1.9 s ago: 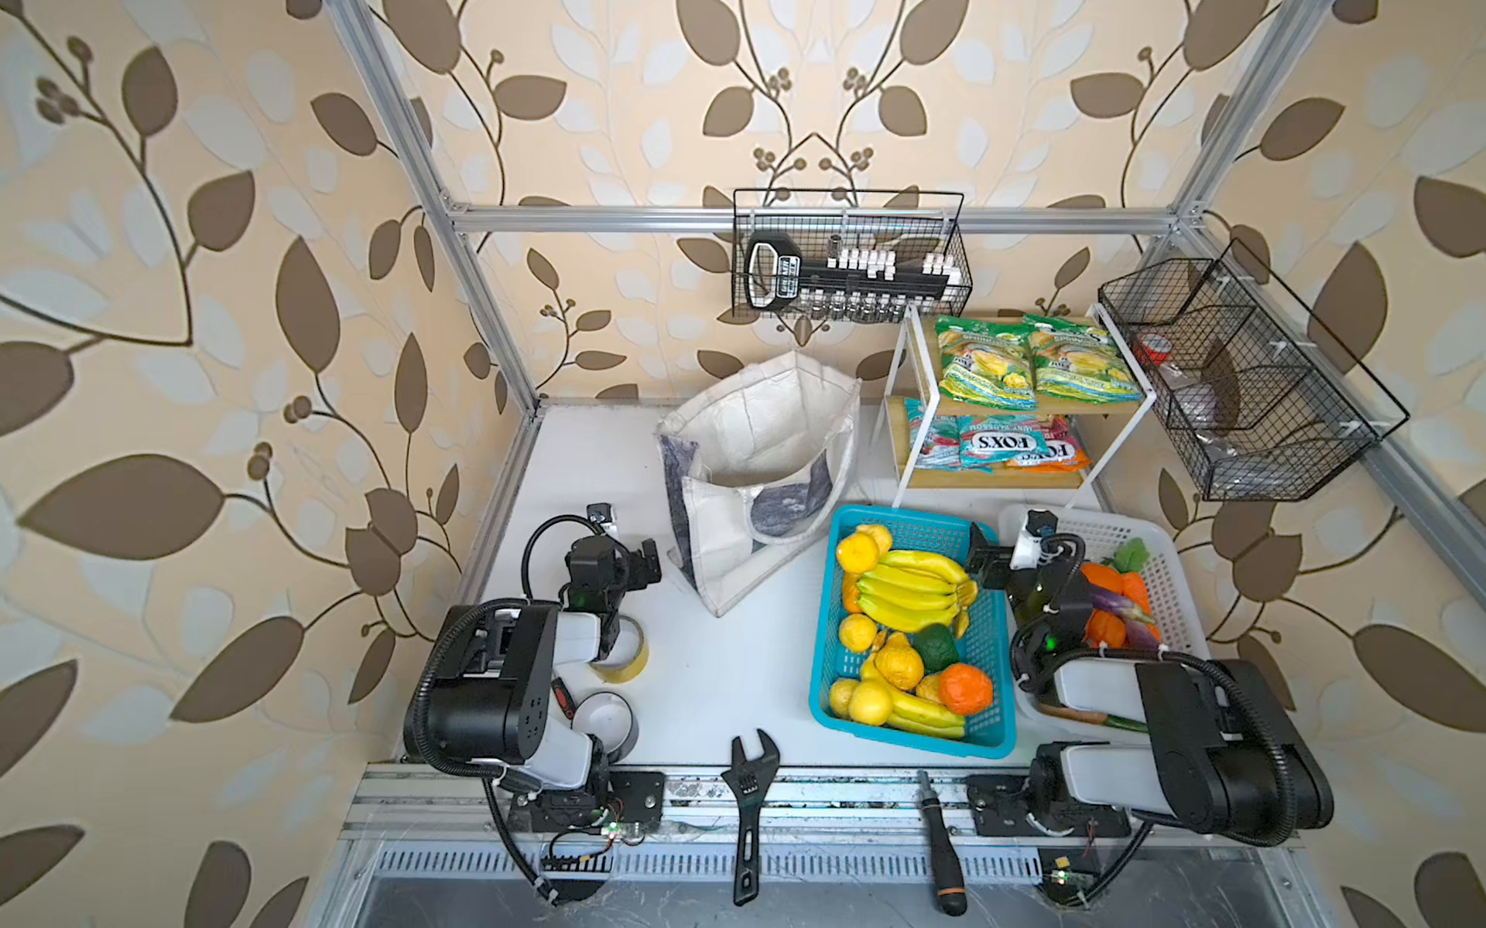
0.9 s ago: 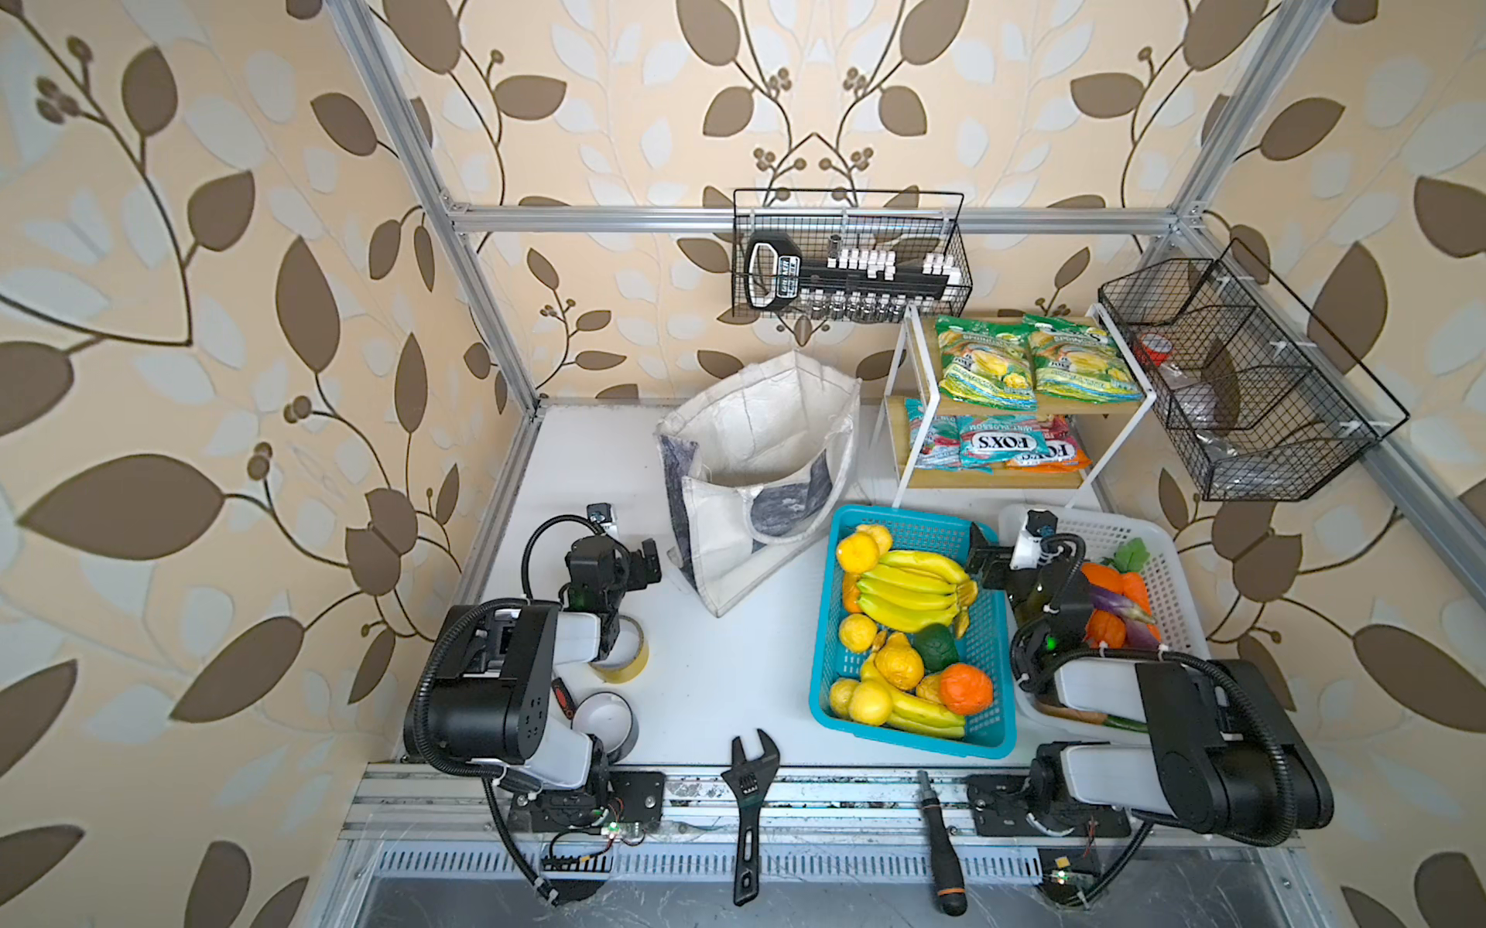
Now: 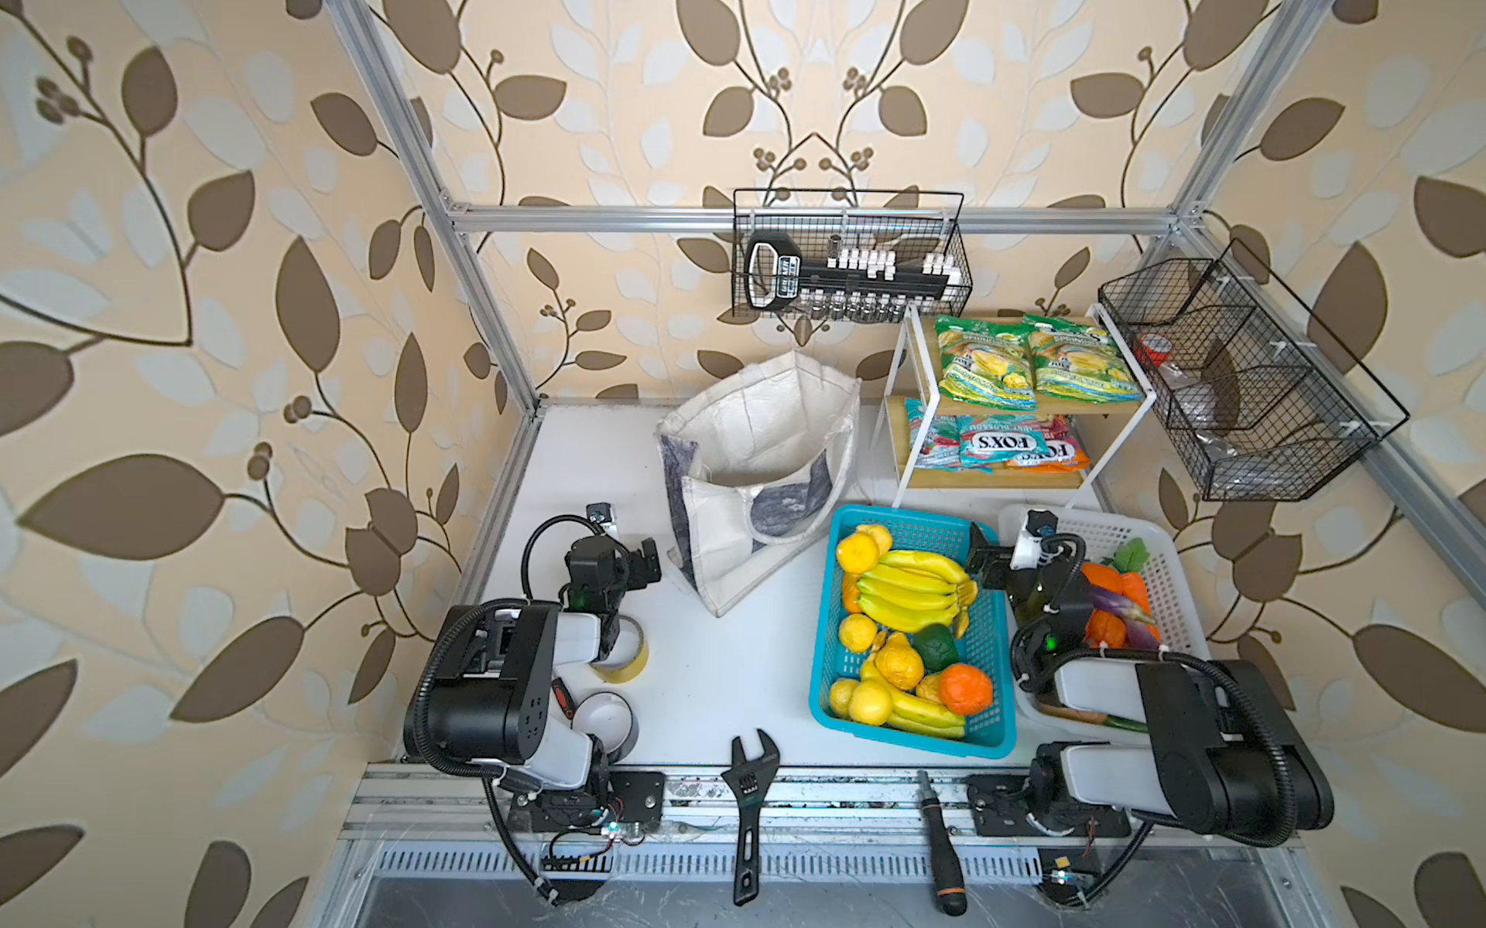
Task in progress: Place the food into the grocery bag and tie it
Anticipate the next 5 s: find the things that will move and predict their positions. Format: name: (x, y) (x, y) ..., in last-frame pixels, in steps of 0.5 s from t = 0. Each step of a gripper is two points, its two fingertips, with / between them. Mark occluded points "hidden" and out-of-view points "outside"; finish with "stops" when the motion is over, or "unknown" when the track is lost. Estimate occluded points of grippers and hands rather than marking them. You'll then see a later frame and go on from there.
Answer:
white canvas grocery bag: (757, 476) (757, 476) (757, 476) (758, 477) (762, 482) (753, 491) (746, 505) (743, 508) (733, 525) (715, 530) (702, 526)
round yellow-orange fruit: (857, 552) (857, 552) (857, 552) (857, 552) (857, 552) (857, 552) (857, 552) (859, 555) (864, 563) (873, 566) (901, 573)
left gripper: (650, 541)/(646, 545) (613, 490)/(606, 499) (666, 410)/(663, 434) (715, 361)/(713, 396) (738, 426)/(729, 449) (716, 441)/(708, 460) (711, 472)/(706, 481) (700, 483)/(695, 492) (668, 506)/(663, 517) (645, 521)/(642, 531) (643, 520)/(640, 529)
right gripper: (973, 524)/(977, 529) (1003, 496)/(1010, 501) (944, 487)/(977, 479) (894, 482)/(947, 463) (878, 489)/(928, 470) (836, 494)/(880, 477) (819, 487)/(845, 485) (819, 499)/(830, 499) (823, 512)/(832, 515) (824, 506)/(840, 515) (867, 531)/(890, 540)

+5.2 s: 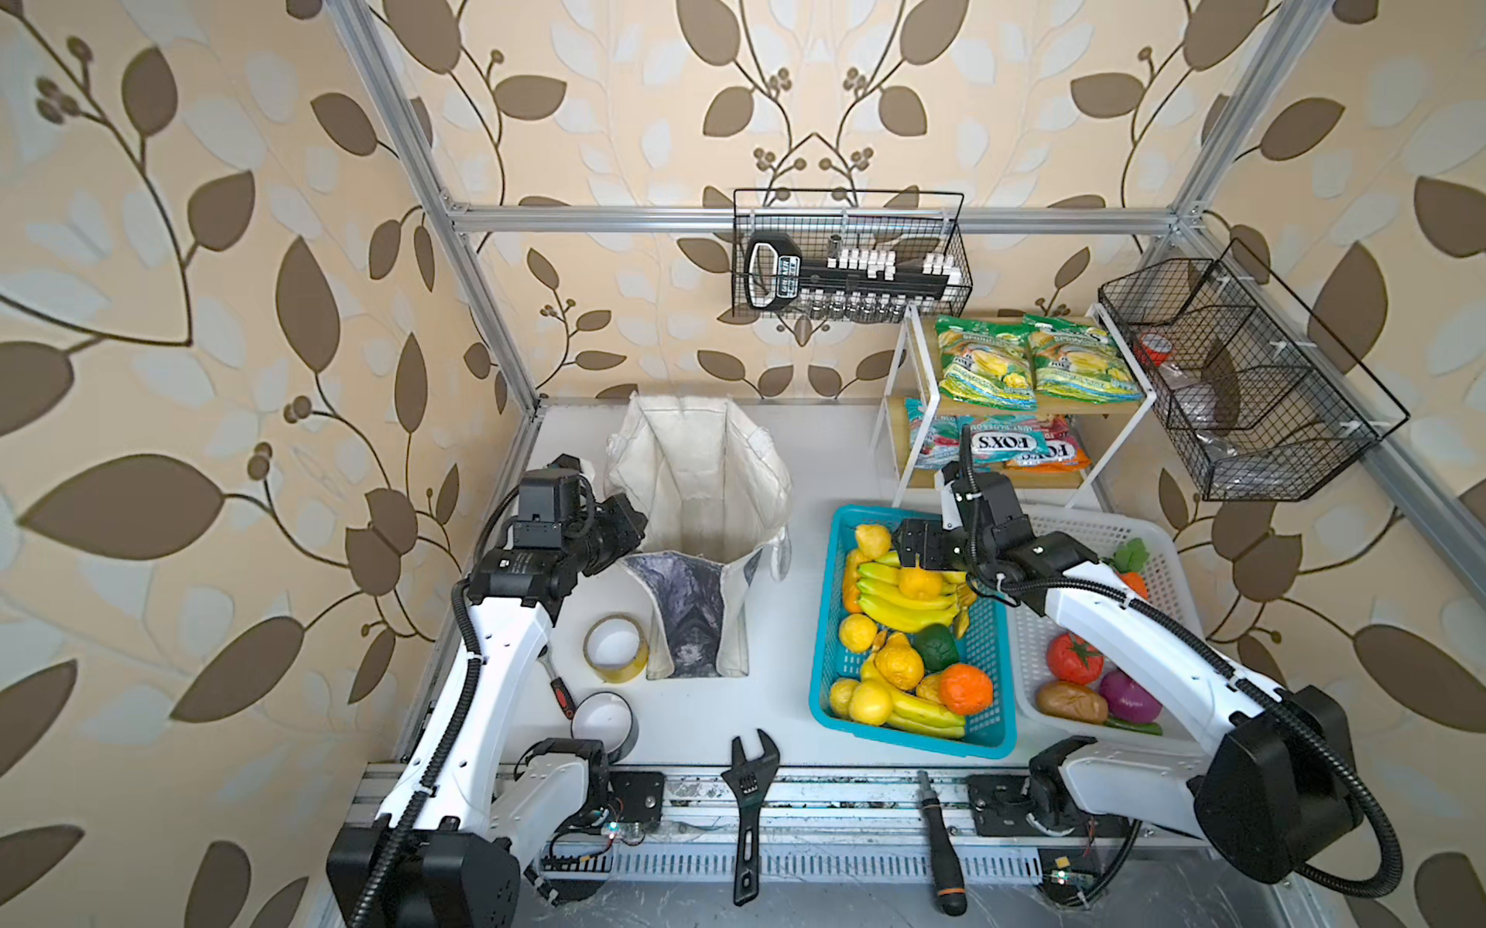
white canvas grocery bag: (699, 524) (701, 524) (701, 524) (702, 524) (706, 524) (723, 526) stops
round yellow-orange fruit: (917, 578) (919, 578) (920, 579) (923, 574) (933, 554) (868, 491) (778, 509) (722, 536) hidden hidden hidden
left gripper: (646, 517)/(643, 527) (651, 517)/(649, 527) (654, 517)/(651, 527) (657, 517)/(655, 526) (664, 517)/(662, 524) (680, 515)/(677, 522) stops
right gripper: (896, 552)/(920, 559) (896, 570)/(923, 577) (897, 577)/(925, 584) (902, 572)/(928, 581) (913, 550)/(933, 564) (845, 492)/(873, 500) (758, 510)/(784, 520) (709, 540)/(732, 552) (721, 551)/(745, 563) (720, 549)/(749, 561) (709, 539)/(738, 554)

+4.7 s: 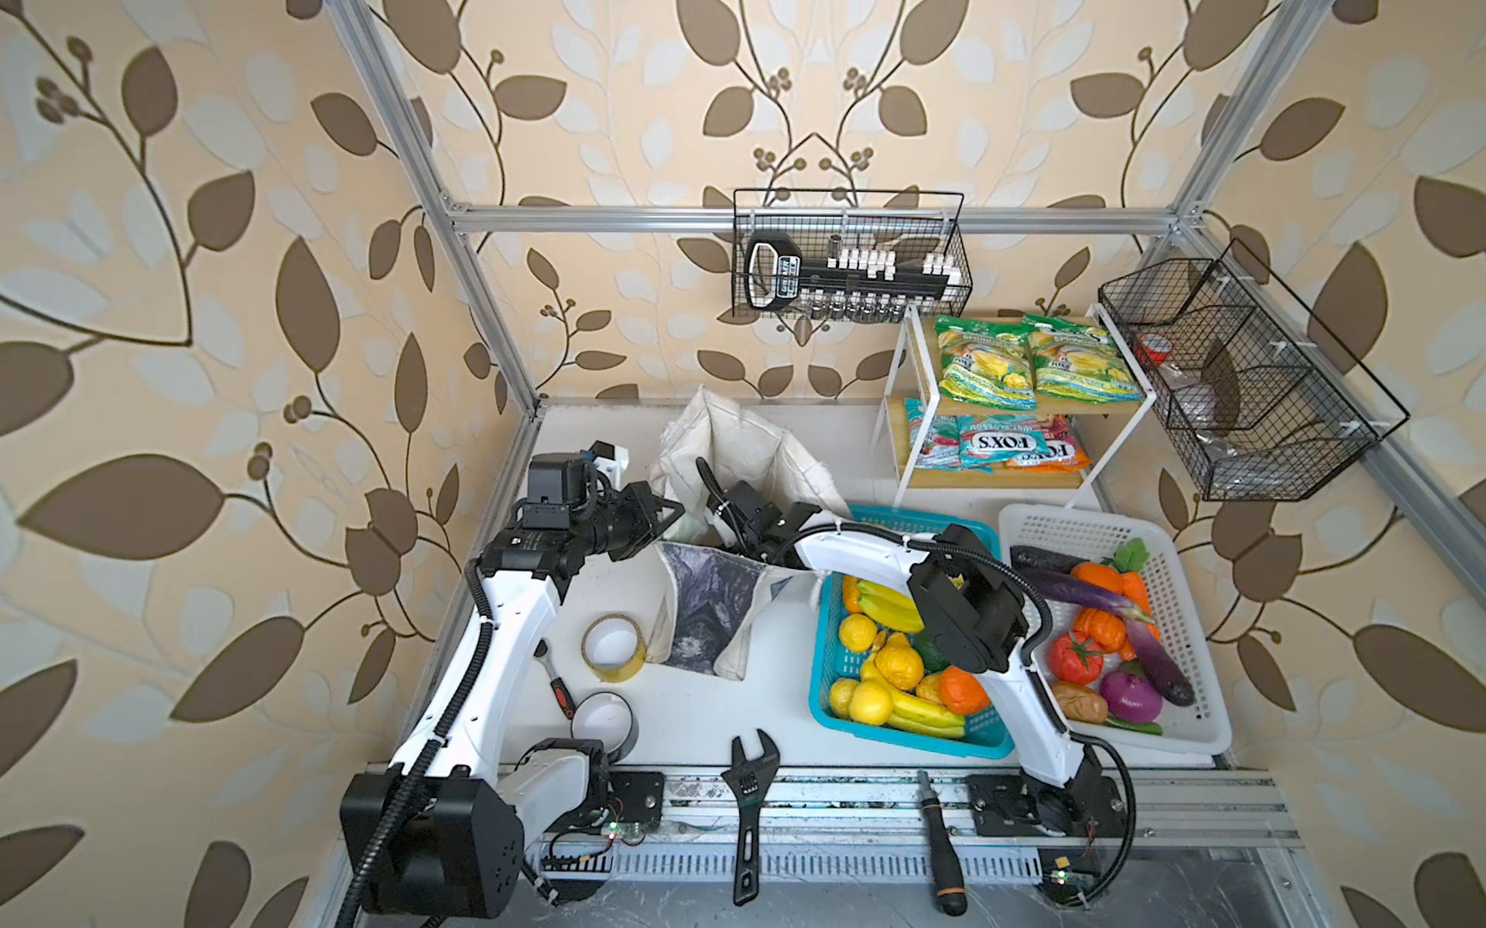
yellow lemon: (868, 703) (868, 703) (868, 703) (868, 703) (868, 703) (868, 703) (868, 703) (872, 701) (878, 696) (886, 665) (883, 648)
right gripper: (720, 548)/(750, 559) (699, 532)/(727, 549) (706, 492)/(734, 515) (827, 496)/(882, 485) (894, 610)/(924, 643) (864, 666)/(895, 695) (848, 691)/(878, 718) (850, 693)/(879, 720) (857, 689)/(885, 715) (866, 656)/(895, 680) (858, 640)/(888, 665)

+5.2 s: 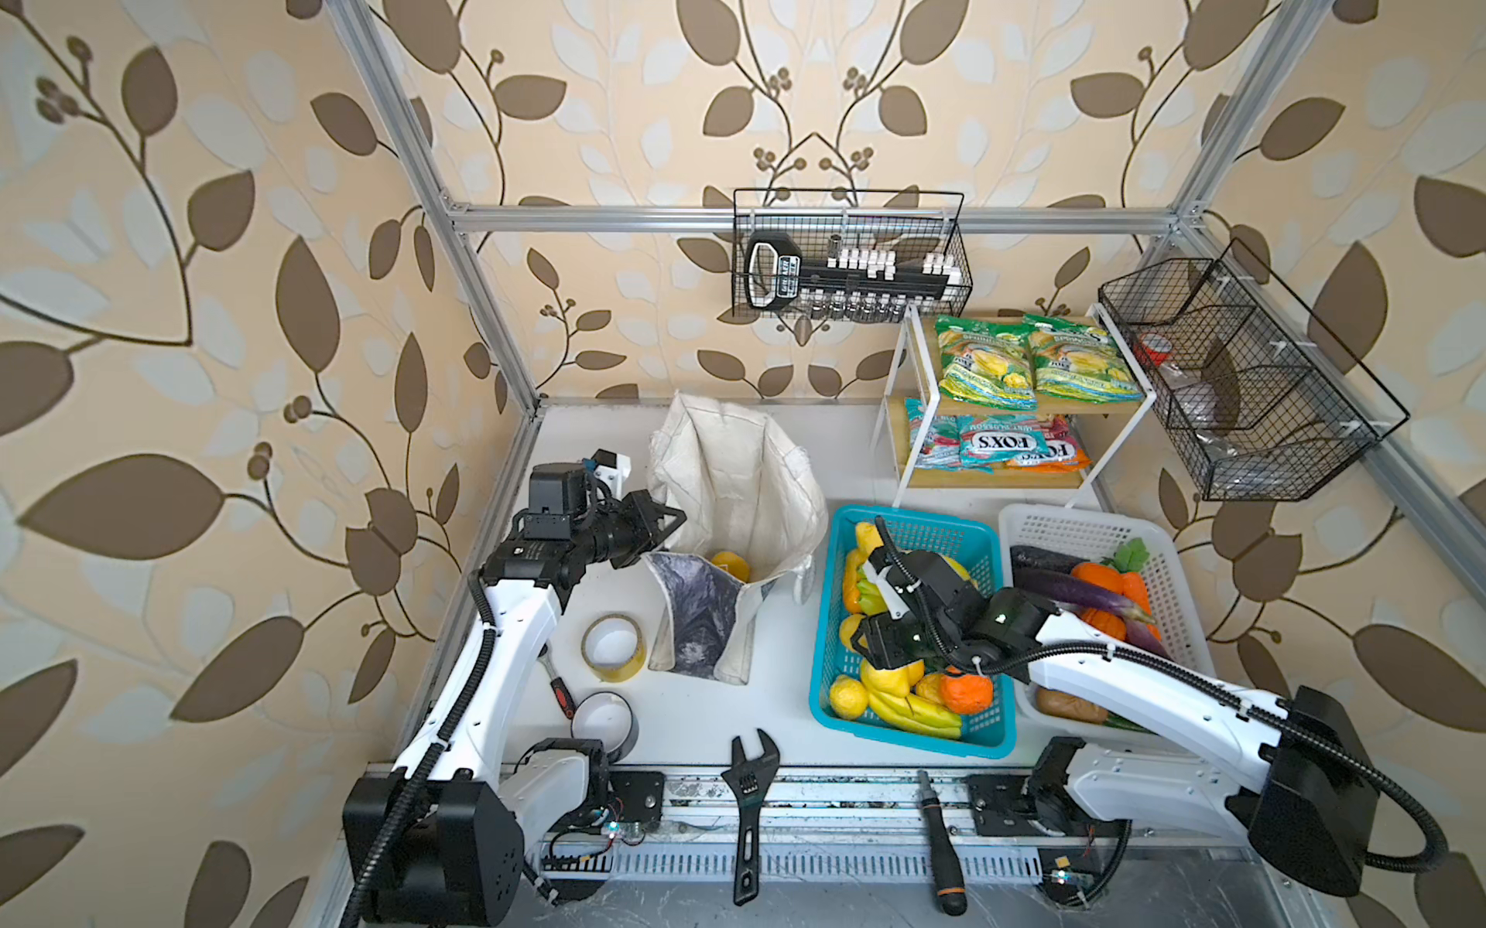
yellow lemon: (880, 645) (880, 647) (889, 654) (887, 657) (886, 656) (873, 651) (864, 657) (851, 661) stops
right gripper: (852, 638)/(882, 664) (850, 640)/(882, 666) (871, 652)/(899, 680) (876, 674)/(907, 704) (879, 670)/(914, 701) (866, 669)/(909, 701) (857, 677)/(900, 709) (846, 688)/(884, 718) (851, 666)/(890, 698) (880, 661)/(908, 696) (881, 659)/(907, 690)

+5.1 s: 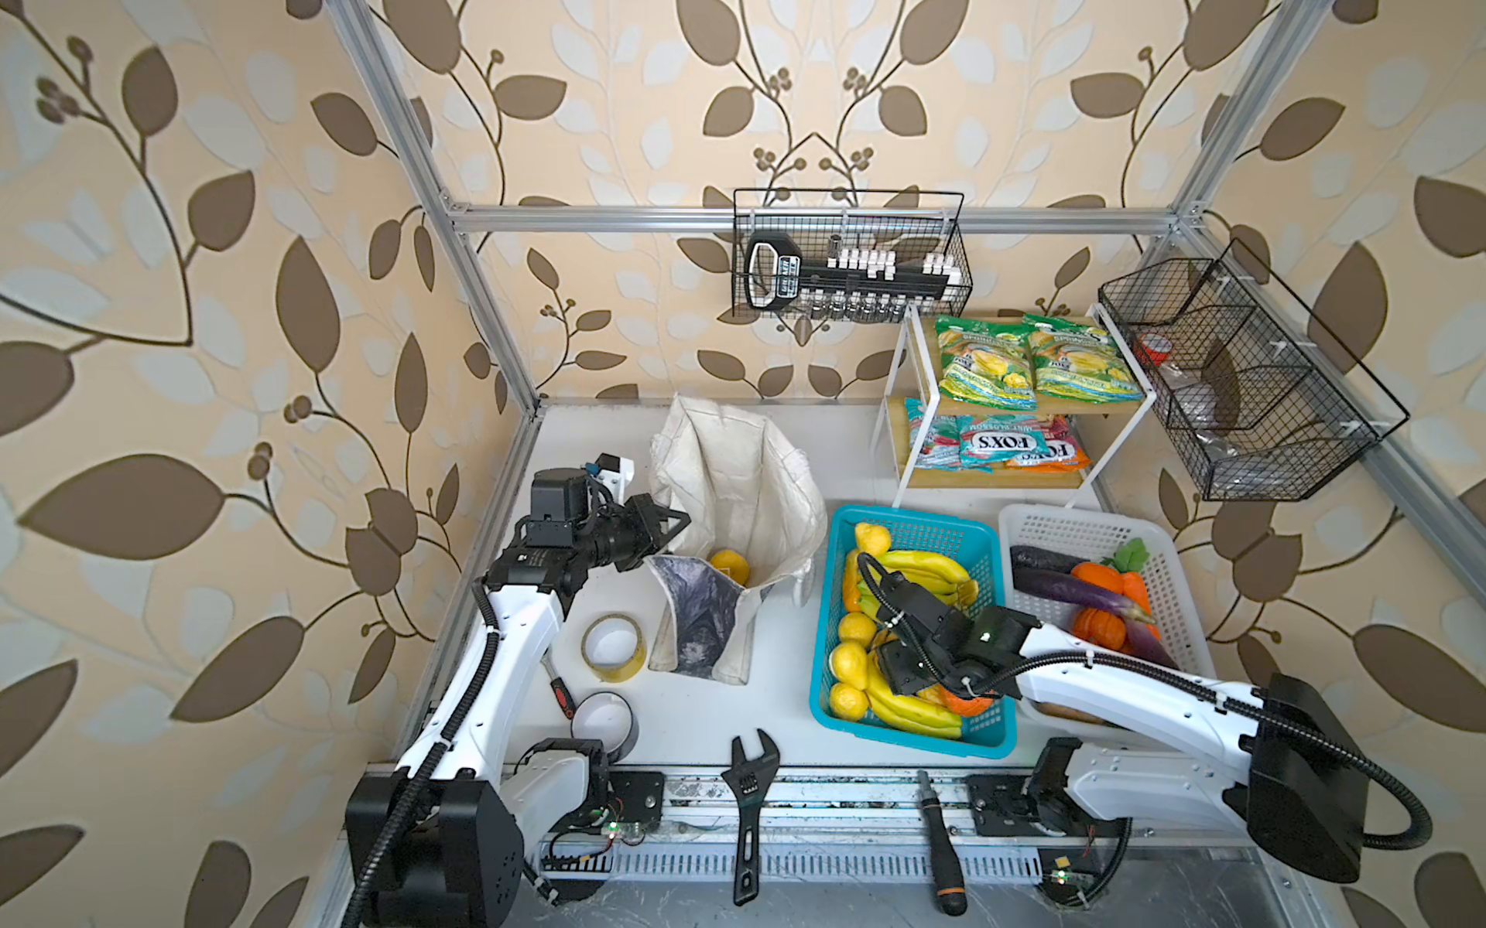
wrinkled golden yellow fruit: (903, 659) (901, 657) (901, 645) (903, 627) (894, 597) (864, 536) (720, 506) hidden hidden hidden (731, 557)
right gripper: (880, 659)/(906, 689) (875, 652)/(903, 687) (875, 641)/(905, 675) (878, 626)/(907, 658) (870, 599)/(903, 630) (840, 541)/(880, 571) (699, 517)/(731, 538) (710, 545)/(738, 564) (709, 540)/(741, 562) (762, 504)/(802, 527) (866, 446)/(907, 462)

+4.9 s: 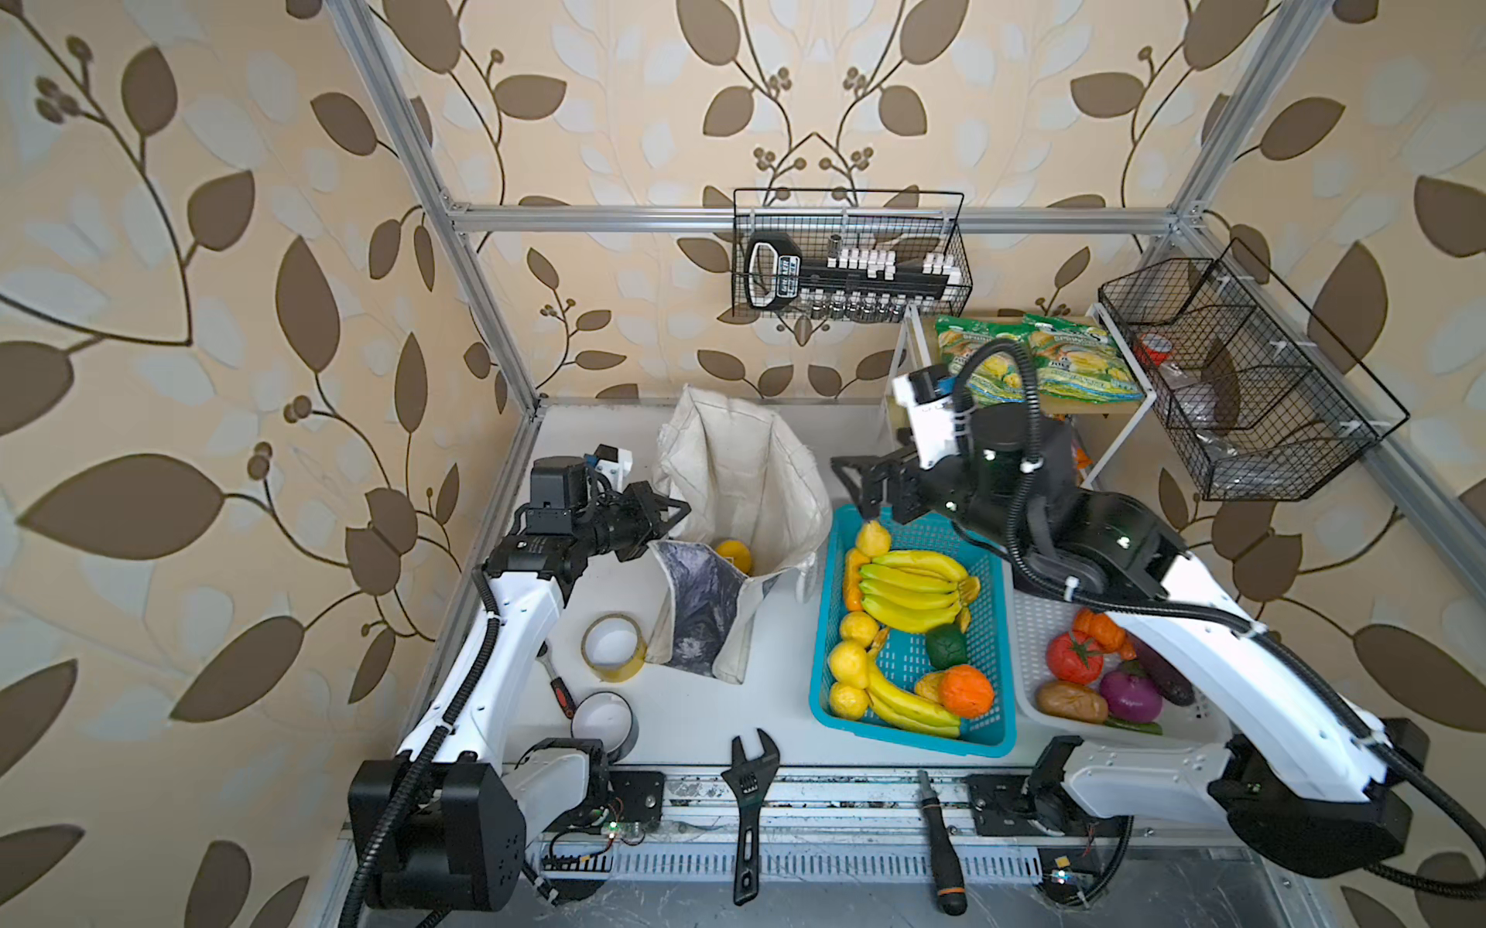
green and yellow snack packet: (984, 364) (984, 364) (984, 362) (984, 366) (998, 367) (1015, 367) (974, 397) (844, 445) (725, 498) (747, 535) (745, 541)
right gripper: (833, 462)/(880, 480) (994, 385)/(1017, 387) (991, 397)/(1012, 380) (1003, 395)/(1016, 388) (1019, 378)/(1030, 378) (1036, 358)/(1047, 363) (986, 356)/(998, 366) (852, 410)/(862, 420) (741, 472)/(748, 479) (747, 515)/(758, 526) (731, 527)/(752, 548)

